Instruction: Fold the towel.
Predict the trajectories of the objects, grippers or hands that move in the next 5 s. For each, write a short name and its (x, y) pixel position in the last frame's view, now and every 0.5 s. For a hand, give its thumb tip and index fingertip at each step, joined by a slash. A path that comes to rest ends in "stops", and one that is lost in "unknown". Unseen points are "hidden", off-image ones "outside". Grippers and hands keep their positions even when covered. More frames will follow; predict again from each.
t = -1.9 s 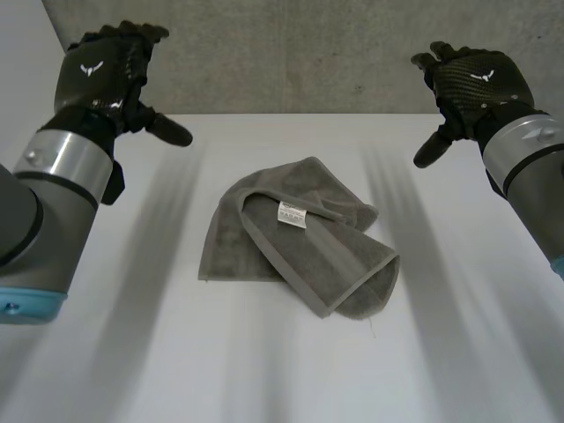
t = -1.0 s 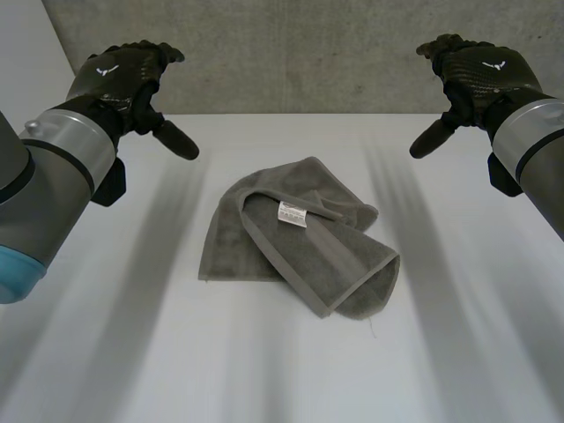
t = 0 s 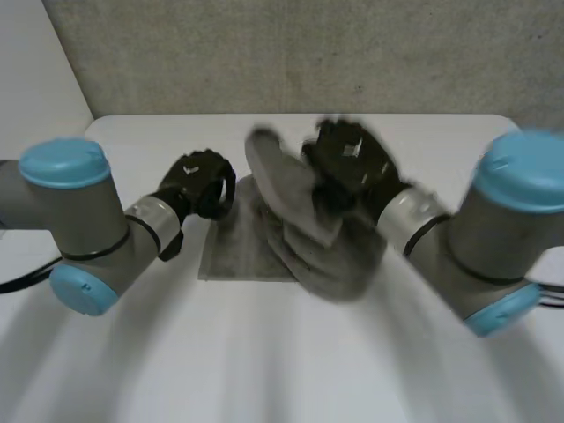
gray towel: (295, 227) (344, 191) (348, 205) (345, 221) stops
left robot hand: (225, 209)/(230, 201) (261, 242)/(267, 176) (258, 270)/(275, 199) (247, 284)/(273, 224) (241, 282)/(261, 229) (233, 272)/(249, 221) (227, 250)/(246, 204) (233, 262)/(245, 225) (239, 274)/(244, 246) (231, 264)/(241, 250) (235, 275)/(241, 251)
right robot hand: (319, 201)/(306, 161) (407, 141)/(417, 108) (435, 185)/(423, 138) (438, 249)/(400, 190) (429, 281)/(383, 221) (425, 276)/(384, 216) (422, 267)/(389, 205) stops

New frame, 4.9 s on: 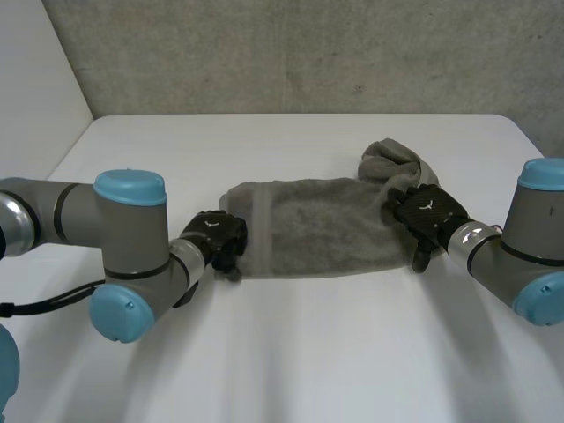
left robot hand: (236, 278)/(241, 251) (233, 267)/(241, 249) (207, 186)/(213, 173) (222, 244)/(229, 216) (231, 265)/(239, 236) (234, 263)/(244, 243) (233, 274)/(244, 256) (230, 263)/(239, 245) (228, 253)/(237, 224) (228, 245)/(237, 192) (216, 167)/(211, 80)
right robot hand: (419, 269)/(388, 204) (420, 268)/(388, 204) (424, 244)/(395, 177) (420, 252)/(389, 184) (419, 256)/(387, 187) (419, 256)/(387, 188) (419, 256)/(388, 187) (424, 250)/(396, 183) (426, 240)/(403, 192) (408, 124)/(387, 100) (398, 139)/(358, 82)

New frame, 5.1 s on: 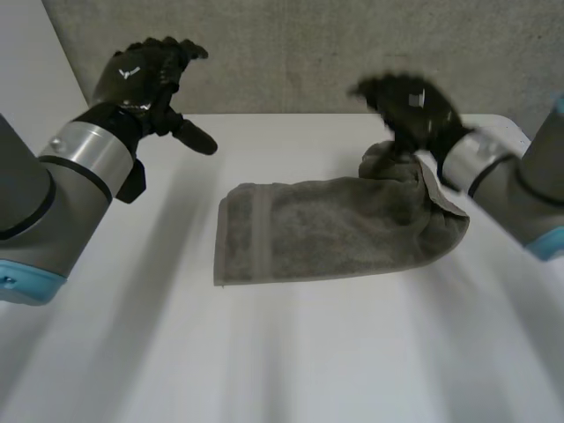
gray towel: (343, 223) (346, 210) (339, 229) (332, 248) (329, 256) (329, 256) (329, 256) (329, 256) (320, 247) (298, 225) (276, 203)
left robot hand: (213, 150)/(206, 56) (217, 168)/(211, 84) (215, 166)/(210, 81) (214, 164)/(208, 78) (196, 152)/(186, 61) (173, 138)/(156, 41) (173, 138)/(157, 41) (217, 202)/(216, 118) (234, 223)/(244, 153) (211, 178)/(225, 123) (188, 134)/(206, 92)
right robot hand: (397, 157)/(352, 92) (392, 173)/(381, 154) (398, 166)/(389, 112) (405, 159)/(398, 70) (422, 155)/(421, 55) (442, 154)/(449, 58) (442, 151)/(450, 55) (427, 218)/(413, 132) (414, 237)/(391, 166) (405, 181)/(389, 134) (397, 126)/(388, 103)

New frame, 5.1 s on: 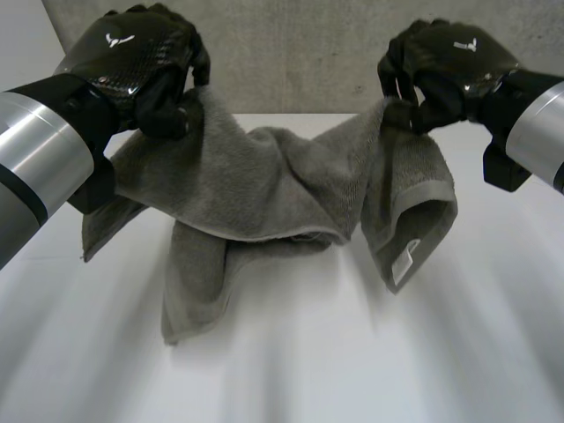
gray towel: (271, 198) (284, 78) (284, 198) (302, 262) (302, 262) (302, 262) (302, 262) (302, 261) (302, 261) (306, 260) (308, 260)
left robot hand: (183, 125)/(202, 86) (174, 47)/(186, 22) (188, 155)/(199, 126) (212, 242)/(221, 163) (223, 297)/(244, 206) (244, 338)/(257, 247) (252, 341)/(262, 256) (245, 323)/(252, 240) (238, 321)/(244, 237) (249, 339)/(259, 252) (253, 355)/(268, 265)
right robot hand: (395, 115)/(388, 97) (405, 11)/(392, 0) (382, 163)/(373, 144) (420, 198)/(401, 123) (420, 262)/(390, 180) (395, 277)/(372, 219) (390, 236)/(379, 185) (380, 260)/(366, 204) (380, 236)/(368, 194) (418, 207)/(412, 176) (449, 184)/(448, 162)

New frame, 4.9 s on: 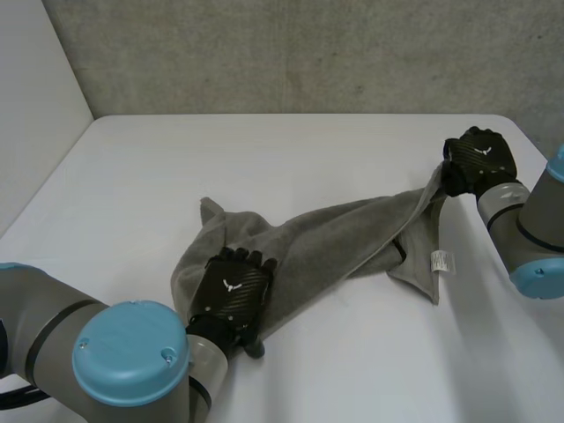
gray towel: (308, 259) (306, 262) (307, 251) (301, 252) (297, 252) (295, 232) (294, 212) (296, 199) (304, 195) (316, 189) (302, 219)
left robot hand: (257, 354)/(271, 263) (234, 360)/(254, 273) (208, 308)/(213, 256) (183, 252)/(191, 216) (165, 247)/(179, 225) (173, 248)/(184, 226) (181, 249)/(188, 227) (184, 252)/(190, 231) (178, 259)/(188, 236) (168, 258)/(177, 234) (162, 241)/(173, 221)
right robot hand: (449, 183)/(447, 161) (451, 186)/(450, 164) (451, 189)/(449, 166) (435, 236)/(423, 217) (426, 238)/(411, 217) (425, 213)/(415, 193) (425, 188)/(419, 170) (435, 167)/(433, 150) (461, 154)/(461, 137) (486, 152)/(489, 134) (457, 251)/(442, 230)

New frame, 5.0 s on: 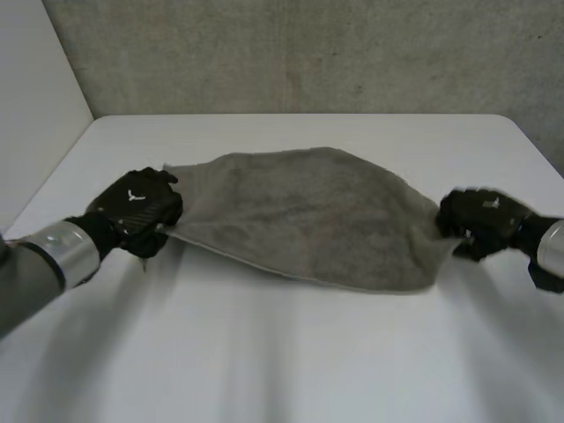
gray towel: (302, 219) (300, 78) (284, 108) (298, 197) (306, 256) (301, 241) (296, 194) (291, 99) (290, 63) (293, 40) (292, 140)
left robot hand: (162, 241)/(173, 221) outside (128, 109)/(139, 86) (144, 225)/(157, 204) (134, 242)/(150, 221) (149, 208)/(162, 190) (128, 143)/(137, 125) (51, 34)/(58, 9) outside outside outside
right robot hand: (457, 251)/(442, 230) outside (457, 120)/(440, 97) (461, 221)/(447, 200) (497, 300)/(467, 271) (465, 232)/(444, 210) (477, 156)/(462, 133) (555, 67)/(540, 32) outside outside outside

